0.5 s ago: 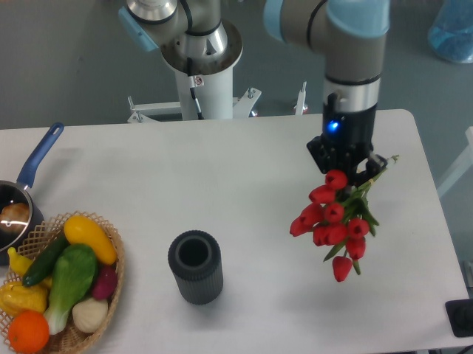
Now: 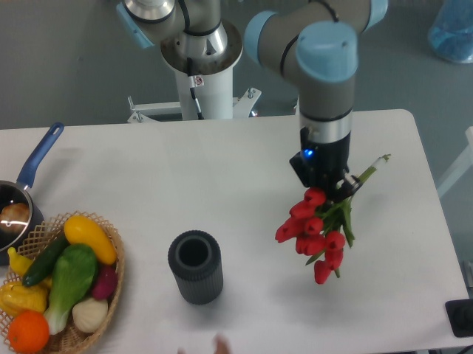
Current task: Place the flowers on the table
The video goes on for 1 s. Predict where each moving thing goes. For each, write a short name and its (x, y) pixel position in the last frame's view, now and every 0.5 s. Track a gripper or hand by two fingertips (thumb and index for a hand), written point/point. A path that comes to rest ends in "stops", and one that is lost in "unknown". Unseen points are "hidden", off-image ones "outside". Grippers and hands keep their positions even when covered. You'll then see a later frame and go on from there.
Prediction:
red tulip bouquet: (322, 224) (301, 230) (279, 233)
dark ribbed cylindrical vase: (196, 267) (193, 263) (170, 261)
robot gripper: (321, 192)/(339, 205) (296, 208)/(313, 220) (278, 213)/(300, 230)
human hand: (180, 350)/(220, 336) (176, 299)/(222, 279) (155, 292)/(205, 267)

